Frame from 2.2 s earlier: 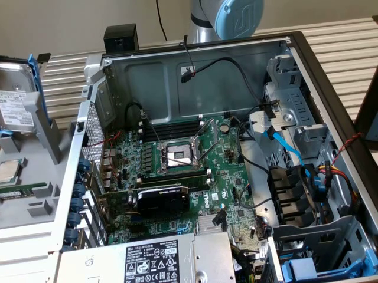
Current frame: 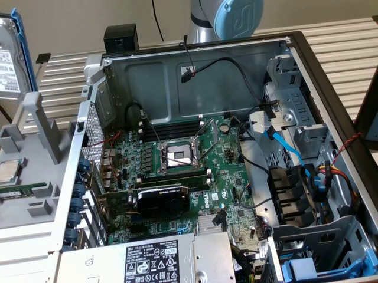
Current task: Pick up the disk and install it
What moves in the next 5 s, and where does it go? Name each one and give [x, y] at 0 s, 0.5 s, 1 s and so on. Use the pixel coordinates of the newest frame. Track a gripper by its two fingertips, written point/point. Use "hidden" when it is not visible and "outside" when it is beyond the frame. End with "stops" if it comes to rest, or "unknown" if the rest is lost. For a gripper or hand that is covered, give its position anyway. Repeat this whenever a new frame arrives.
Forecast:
hard disk in blue caddy: [5, 58] [4, 49] [4, 41] [4, 33] [6, 26] [8, 19] [12, 14] [16, 10] [19, 8] [22, 7] [25, 5]

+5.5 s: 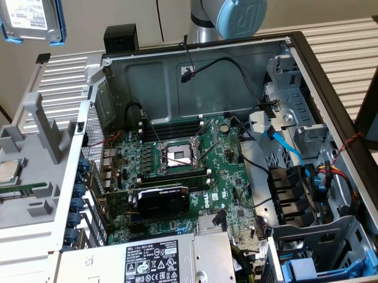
hard disk in blue caddy: [28, 4] [37, 3] [44, 2] [50, 1] [57, 1] [63, 1] [66, 1] [70, 1] [72, 1] [74, 2] [76, 3]

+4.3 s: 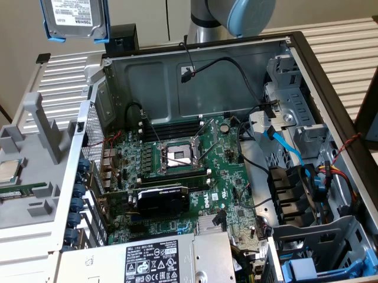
hard disk in blue caddy: [73, 2] [75, 3] [78, 3] [82, 4] [89, 5] [97, 5] [105, 6] [114, 6] [123, 7] [136, 8] [149, 8]

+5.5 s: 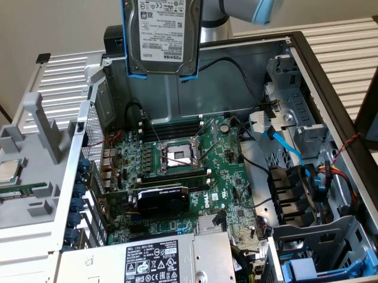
hard disk in blue caddy: [162, 9] [175, 8] [188, 8] [197, 8] [204, 9] [209, 11] [215, 14] [220, 17] [226, 21] [233, 24] [242, 28]

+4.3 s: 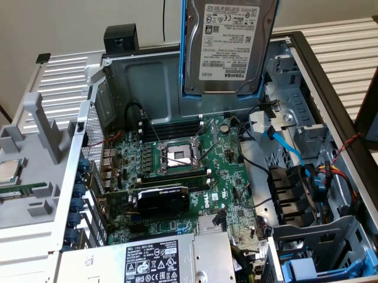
hard disk in blue caddy: [229, 23] [238, 26] [247, 30] [256, 33] [273, 34] [283, 37] [290, 40] [295, 40] [300, 40] [305, 40] [309, 40]
black robot gripper: outside outside outside [236, 3]/[234, 0] [254, 4]/[251, 0] [264, 6]/[261, 1] [272, 8]/[268, 2] [277, 9]/[272, 3] [282, 9]/[277, 3] [287, 10]/[282, 3] [291, 10]/[286, 4]

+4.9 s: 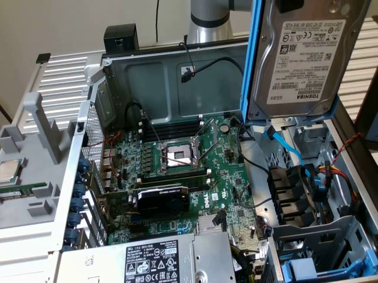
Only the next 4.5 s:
hard disk in blue caddy: [309, 40] [309, 40] [310, 41] [310, 41] [312, 43] [315, 47] [317, 51] [319, 55] [322, 58] [324, 61]
black robot gripper: [291, 10]/[286, 4] [291, 10]/[286, 4] [291, 11]/[287, 4] [292, 11]/[287, 5] [293, 13]/[288, 6] [295, 16]/[291, 9] [297, 20]/[293, 13] [299, 24]/[295, 17] [302, 27]/[297, 19] [304, 29]/[298, 22]

